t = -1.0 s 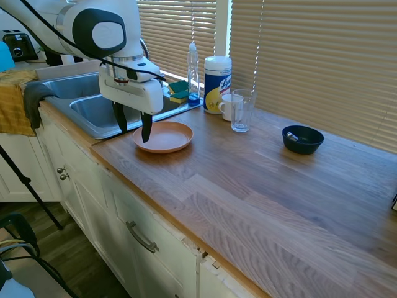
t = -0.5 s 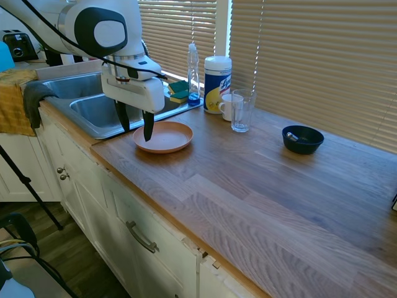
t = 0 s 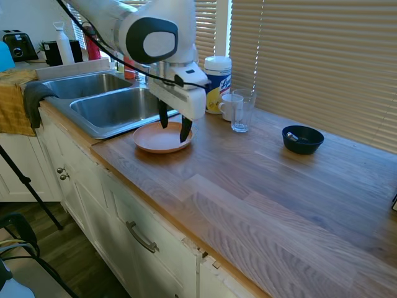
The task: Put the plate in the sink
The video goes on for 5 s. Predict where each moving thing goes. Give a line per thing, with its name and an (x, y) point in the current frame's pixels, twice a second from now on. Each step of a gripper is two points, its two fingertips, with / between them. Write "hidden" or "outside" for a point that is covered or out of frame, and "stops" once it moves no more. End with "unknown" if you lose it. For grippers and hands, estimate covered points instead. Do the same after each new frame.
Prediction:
orange plate: (163, 137) (162, 136) (162, 136) (161, 136) (158, 134) (154, 128) (149, 111) (123, 84) (120, 92) (116, 105) (118, 117)
gripper: (182, 138)/(165, 126) (194, 150)/(177, 135) (186, 148)/(169, 133) (184, 147)/(170, 134) (181, 145)/(174, 139) (177, 141)/(177, 140) (174, 124)/(174, 124) (147, 90)/(147, 90) (140, 94)/(140, 94) (131, 105)/(131, 105) (135, 119)/(135, 119)

